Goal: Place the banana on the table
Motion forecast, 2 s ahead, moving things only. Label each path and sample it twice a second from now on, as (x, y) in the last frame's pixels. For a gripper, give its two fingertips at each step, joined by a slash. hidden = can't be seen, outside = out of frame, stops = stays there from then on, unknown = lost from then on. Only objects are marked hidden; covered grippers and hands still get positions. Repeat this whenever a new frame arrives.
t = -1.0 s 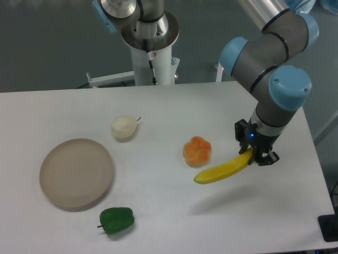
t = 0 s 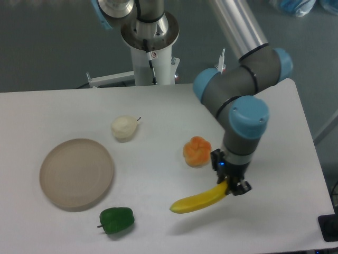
yellow banana: (201, 200) (195, 209) (189, 219) stops
gripper: (228, 189)/(227, 188) (198, 193)/(191, 182) (205, 201)/(190, 176) (224, 190)/(206, 166) (242, 167)/(221, 142)

